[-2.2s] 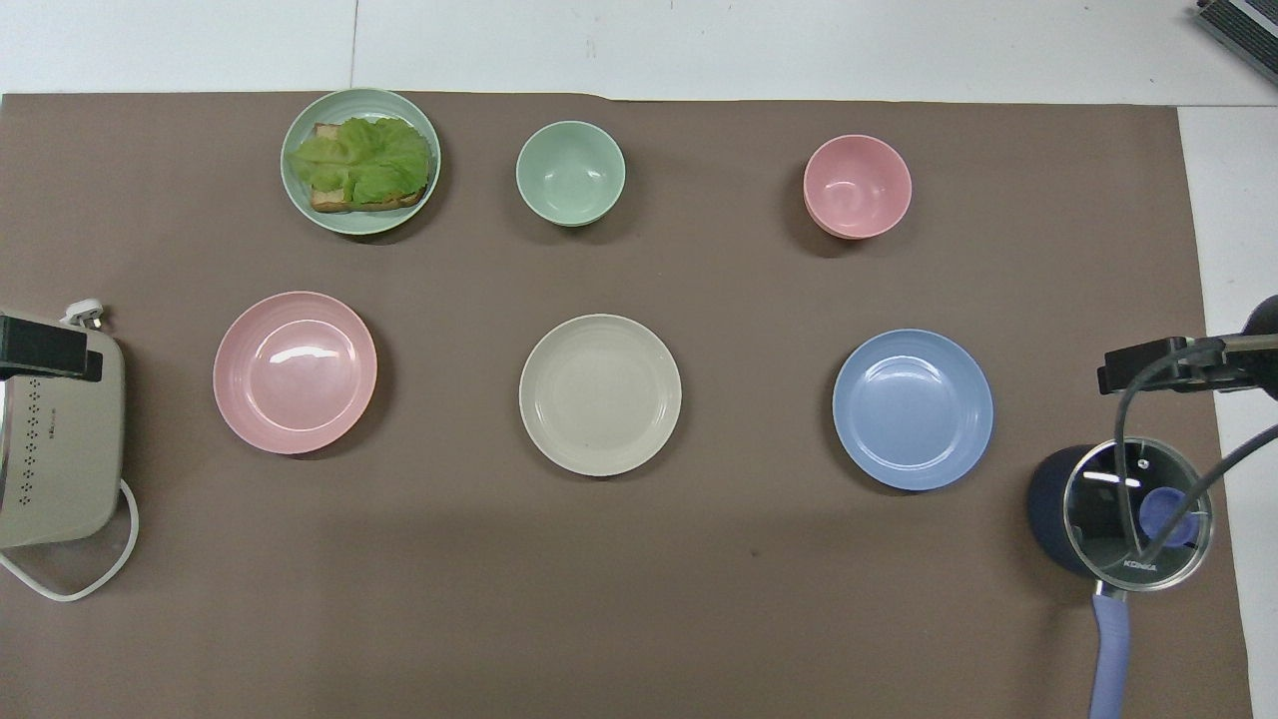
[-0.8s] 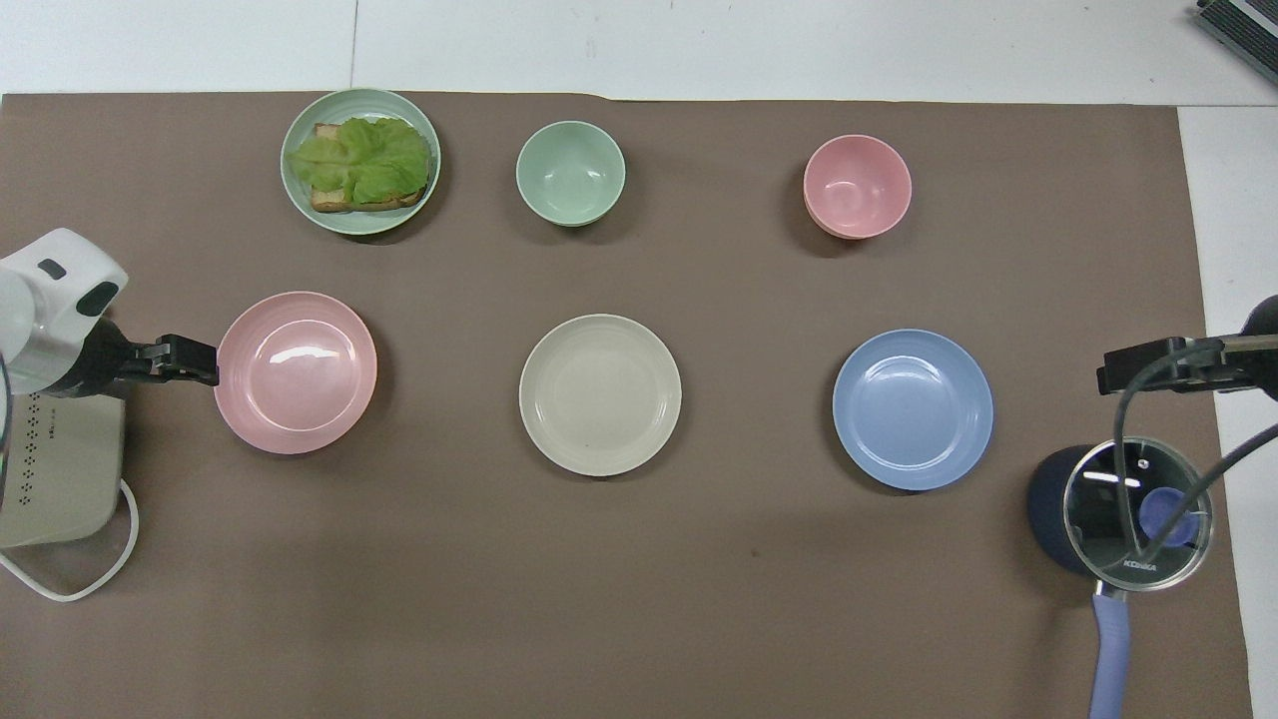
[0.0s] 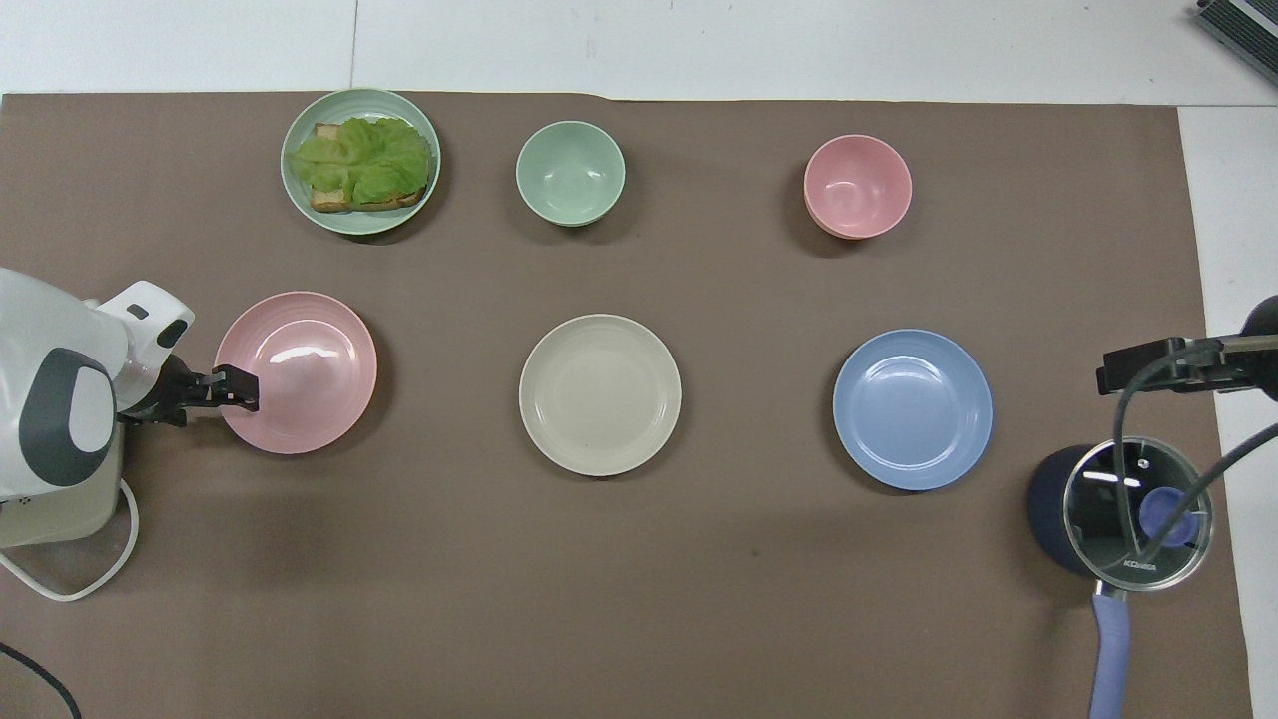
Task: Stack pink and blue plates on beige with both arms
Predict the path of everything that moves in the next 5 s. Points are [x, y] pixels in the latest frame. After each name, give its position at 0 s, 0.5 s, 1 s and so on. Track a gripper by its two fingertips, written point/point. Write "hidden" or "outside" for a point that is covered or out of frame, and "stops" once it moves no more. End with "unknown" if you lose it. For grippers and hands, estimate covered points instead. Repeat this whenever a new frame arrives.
pink plate: [296, 372] [298, 383] [297, 386] [363, 368] [486, 342] [591, 370] [609, 384] [604, 389] stops
robot's left gripper: [250, 401]/[179, 416] [233, 408]/[219, 411] [212, 409]/[208, 410] [238, 386]/[235, 388] [398, 377]/[395, 379] [513, 402]/[510, 404] [542, 420]/[539, 422] [537, 422]/[534, 424] [550, 407]/[510, 431] [495, 349]/[428, 380] [308, 304]/[226, 324]
robot's right gripper: [1219, 379]/[1108, 381] [1219, 380]/[1108, 381] [1219, 380]/[1108, 382] [1219, 380]/[1108, 382] [1219, 380]/[1108, 382] [1219, 380]/[1108, 382] [1219, 382]/[1108, 384] [1219, 383]/[1108, 384] [1217, 384]/[1107, 386] [1227, 383]/[1116, 383] [1116, 367]/[1026, 374]

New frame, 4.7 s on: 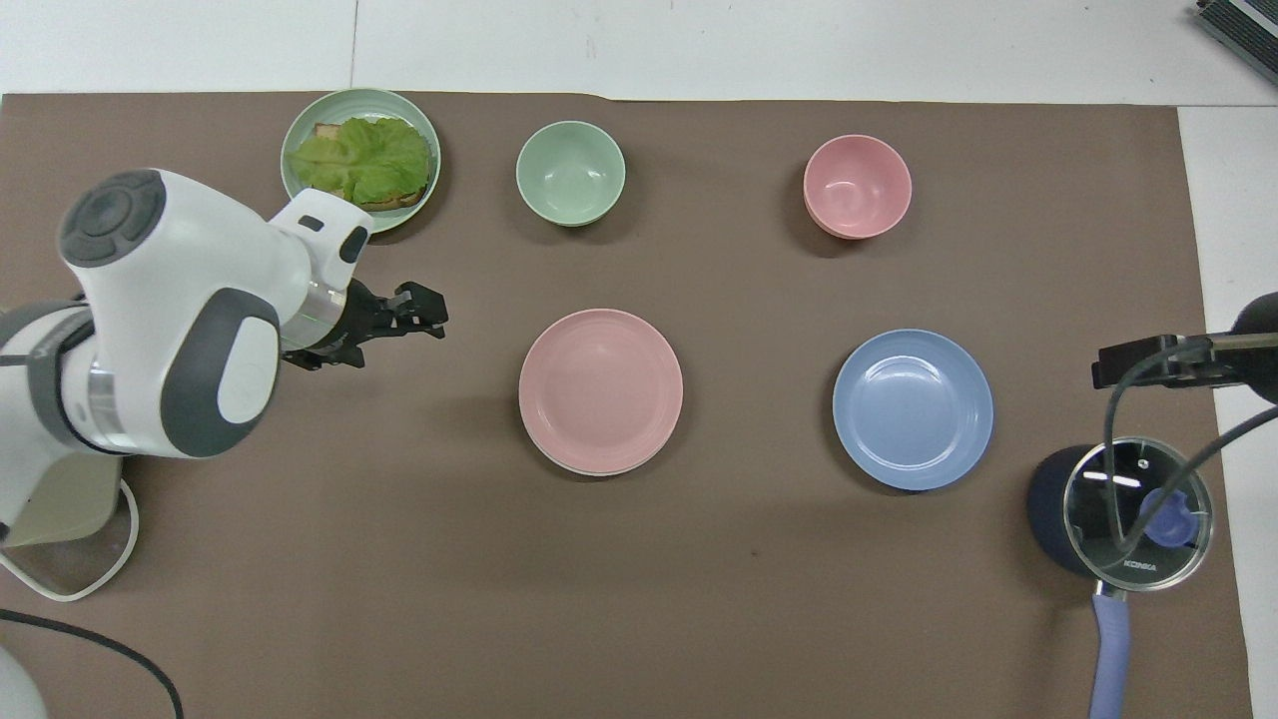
blue plate: [913, 409] [913, 409] [913, 409] [913, 409] [914, 400] [915, 381] [895, 365] [767, 358] [665, 361] [630, 370] [610, 379]
robot's left gripper: [432, 327]/[359, 354] [255, 300]/[166, 316] [178, 318]/[71, 324] [144, 350]/[30, 357] stops
robot's right gripper: [1209, 374]/[1101, 375] [1081, 360]/[997, 369] [1047, 366]/[977, 379] [1018, 375]/[957, 384] [985, 383]/[974, 384] [991, 367]/[987, 367] [995, 343]/[991, 344] [852, 348]/[848, 349] [744, 352]/[741, 352] [706, 364]/[702, 364] [691, 366]/[688, 367]

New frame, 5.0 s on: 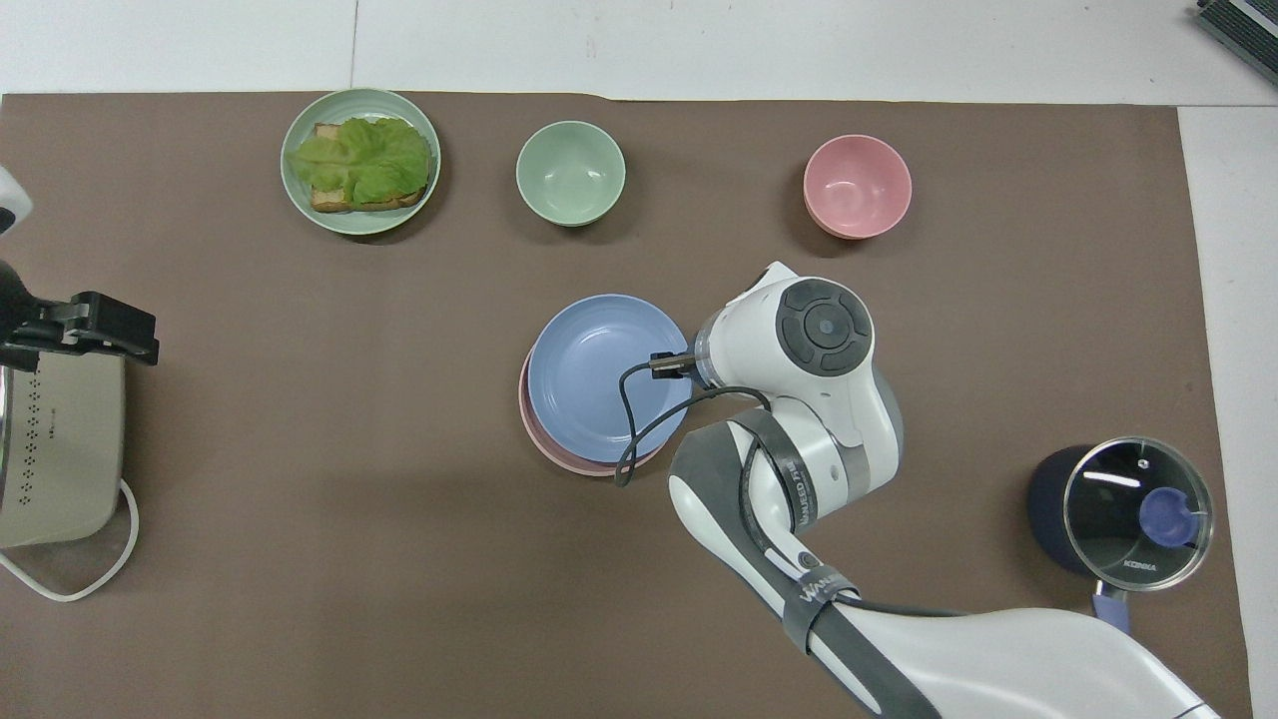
robot's right gripper: [691, 367]/[687, 367] [731, 346]/[676, 347] [870, 309]/[792, 304] [954, 317]/[864, 311] [1065, 331]/[961, 317] [1161, 346]/[1049, 321] [1255, 359]/[1141, 330] [1276, 359]/[1162, 336] [1275, 367]/[1160, 345] outside/[1165, 365] [1273, 395]/[1159, 378]

